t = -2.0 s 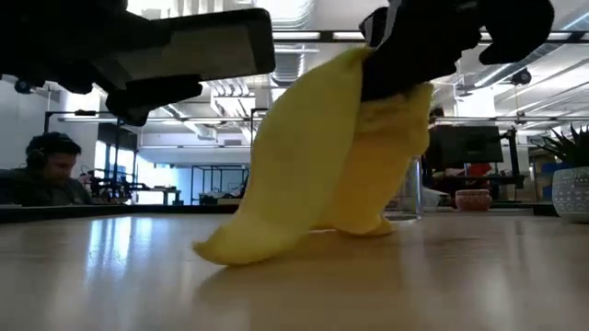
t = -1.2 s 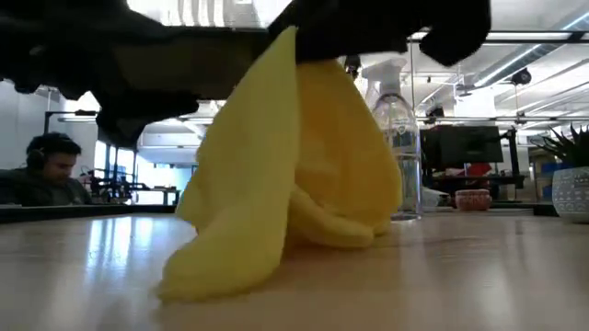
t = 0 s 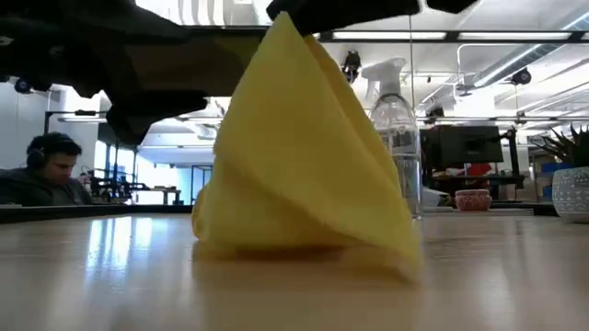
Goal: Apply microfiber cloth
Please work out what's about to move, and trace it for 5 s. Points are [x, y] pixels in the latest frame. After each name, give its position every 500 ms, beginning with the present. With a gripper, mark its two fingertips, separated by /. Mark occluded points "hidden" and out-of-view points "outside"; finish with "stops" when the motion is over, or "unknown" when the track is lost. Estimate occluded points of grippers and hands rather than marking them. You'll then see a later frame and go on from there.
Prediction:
yellow microfiber cloth: [299, 164] [315, 179] stops
black smartphone: [196, 63] [197, 62] [201, 63] [217, 46] [234, 29] [243, 43] [253, 55] [264, 57] [269, 38] [252, 33] [221, 22]
left gripper: [189, 36]/[194, 64] [190, 36]/[195, 64] [200, 57]/[222, 87] [214, 42]/[226, 71] [227, 26]/[231, 54] [230, 38]/[228, 63] [241, 48]/[237, 68] [254, 49]/[250, 65] [258, 26]/[254, 44] [243, 25]/[239, 43] [214, 14]/[210, 37]
right gripper: [283, 20]/[291, 35] [350, 68]/[384, 97] [322, 39]/[331, 48] [354, 34]/[361, 63] [386, 30]/[390, 78] [368, 71]/[383, 115] [318, 52]/[374, 106] [280, 18]/[367, 85] [298, 1]/[356, 68] [265, 6]/[326, 38] [301, 19]/[334, 44]

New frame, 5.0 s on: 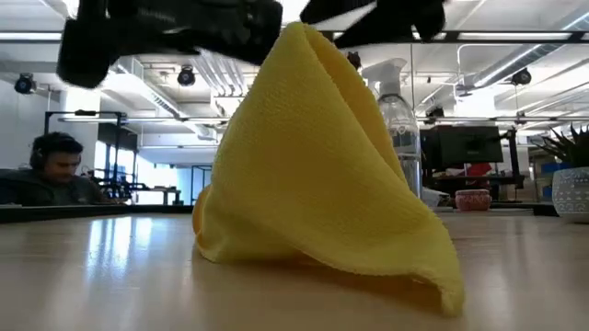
yellow microfiber cloth: [315, 177] [315, 177] [315, 177] [315, 177] [315, 177] [315, 177] [315, 177] [314, 178] [305, 197] [270, 174] [266, 110]
black smartphone: [221, 22] [214, 63] [215, 84] [229, 74] [242, 65] [268, 56] [307, 47] [331, 48] [348, 72] [360, 101] [354, 124]
left gripper: [214, 14]/[210, 37] [207, 48]/[206, 80] [206, 65]/[208, 102] [215, 56]/[215, 93] [225, 47]/[223, 84] [221, 50]/[219, 76] [205, 65]/[203, 83] [227, 72]/[219, 131] [251, 133]/[233, 175] [224, 123]/[216, 139] [242, 48]/[237, 62]
right gripper: [301, 19]/[334, 44] [315, 42]/[341, 71] [322, 54]/[341, 86] [317, 51]/[332, 81] [311, 48]/[323, 76] [318, 46]/[328, 75] [340, 43]/[348, 75] [349, 36]/[352, 66] [373, 54]/[372, 79] [397, 77]/[387, 100] [399, 94]/[385, 118]

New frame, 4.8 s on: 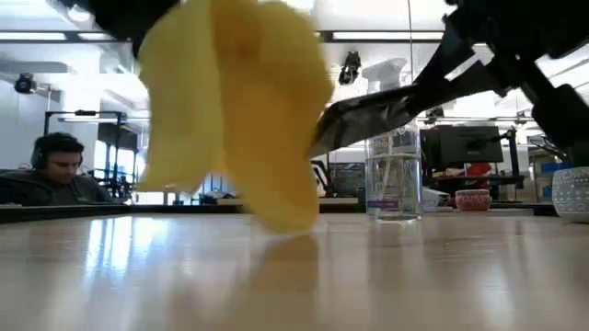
yellow microfiber cloth: [237, 106] [309, 116] [326, 125] [267, 147] [294, 128] [274, 127] [195, 176] [190, 120] [225, 140] [228, 115] [214, 143]
black smartphone: [364, 120] [341, 131] [347, 139] [328, 141] [329, 122] [307, 105] [290, 70] [297, 110] [287, 143] [281, 124] [281, 120]
left gripper: [204, 32]/[201, 44] [299, 73]/[290, 88] [321, 91]/[312, 106] [260, 101]/[250, 116] [290, 81]/[280, 95] [275, 86]/[263, 100] [199, 137]/[187, 151] [214, 55]/[204, 67] [258, 78]/[247, 92] [235, 55]/[225, 69] [210, 78]/[198, 92]
right gripper: [405, 92]/[391, 115] [390, 98]/[376, 123] [390, 107]/[375, 134] [375, 105]/[368, 129] [371, 90]/[358, 115] [362, 78]/[347, 100] [340, 63]/[323, 82] [345, 94]/[334, 113] [341, 120]/[336, 143] [336, 106]/[325, 131] [333, 103]/[318, 125]

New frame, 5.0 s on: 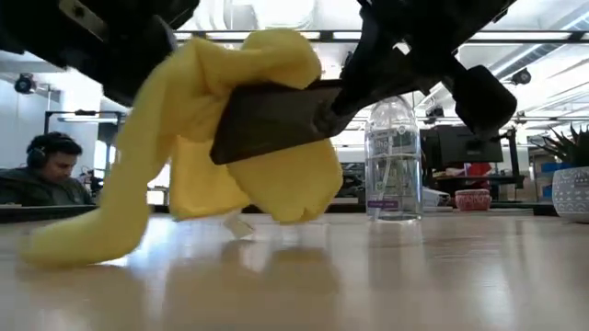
yellow microfiber cloth: [214, 143] [224, 133] [214, 172] [202, 179] [165, 198] [147, 218] stops
black smartphone: [281, 120] [280, 117] [289, 105] [262, 23] [248, 38] [233, 17] [235, 3] [225, 29] [225, 70] [179, 152] [170, 179]
left gripper: [210, 78]/[198, 92] [213, 76]/[201, 90] [197, 126]/[185, 140] [195, 138]/[182, 152] [200, 61]/[176, 89] [216, 6]/[209, 39] [204, 2]/[202, 28] [202, 28]/[204, 42] [216, 53]/[219, 74] [147, 154]/[145, 173] [133, 175]/[132, 191]
right gripper: [333, 103]/[318, 125] [331, 103]/[319, 124] [335, 89]/[324, 107] [315, 20]/[311, 37] [299, 8]/[294, 34] [281, 0]/[279, 19] [281, 0]/[274, 9] [276, 0]/[272, 24] [269, 20]/[276, 30] [173, 154]/[173, 177] [129, 198]/[110, 219]

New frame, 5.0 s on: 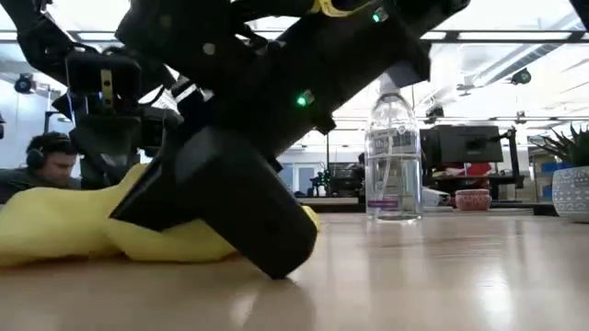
yellow microfiber cloth: [147, 221] [221, 198] [208, 207] [196, 217] [192, 216] [202, 200] [212, 184] [262, 143] [253, 110] [308, 46] [405, 106]
black smartphone: [170, 179] [170, 184] [177, 182] [184, 180] [189, 178] [189, 174] [189, 170] [189, 143] [193, 69] [207, 0] [230, 22]
left gripper: [133, 175]/[132, 191] [133, 179]/[132, 195] [139, 180]/[137, 197] [144, 181]/[142, 198] [150, 179]/[148, 197] [155, 172]/[153, 189] [161, 165]/[159, 182] [168, 131]/[168, 149] [170, 57]/[170, 74] [166, 0]/[166, 7] [189, 24]/[189, 40]
right gripper: [129, 198]/[110, 219] [230, 164]/[248, 170] [215, 182]/[231, 189] [200, 200]/[213, 208] [192, 201]/[204, 208] [195, 174]/[208, 182] [198, 147]/[212, 156] [235, 97]/[247, 106] [207, 32]/[221, 41] [299, 0]/[313, 0] [368, 0]/[382, 0]

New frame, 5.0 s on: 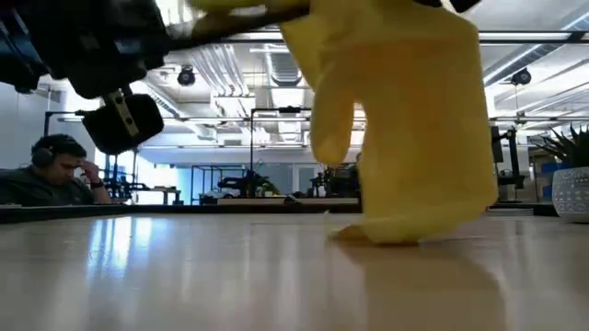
yellow microfiber cloth: [405, 106] [299, 129] [297, 125] [301, 133] [307, 145] [387, 168] [446, 186] [444, 191] [442, 197] stops
black smartphone: [230, 22] [207, 64] [207, 60] [213, 37] [219, 10] [239, 59] [253, 117] [252, 161] [251, 205] [250, 218] [248, 223]
left gripper: [189, 24]/[189, 40] [189, 60]/[187, 79] [189, 54]/[191, 71] [195, 32]/[197, 48] [203, 5]/[205, 20] [220, 57]/[220, 74] [229, 115]/[226, 133] [222, 154]/[215, 172] [215, 193]/[205, 211] [212, 180]/[202, 195] [210, 155]/[201, 166]
right gripper: [368, 0]/[382, 0] [262, 5]/[276, 17] [262, 5]/[275, 17] [277, 24]/[292, 36] [295, 48]/[313, 60] [379, 91]/[396, 100] [429, 126]/[445, 133] [402, 143]/[420, 149] [375, 160]/[395, 165] [347, 169]/[363, 174] [319, 176]/[329, 181]

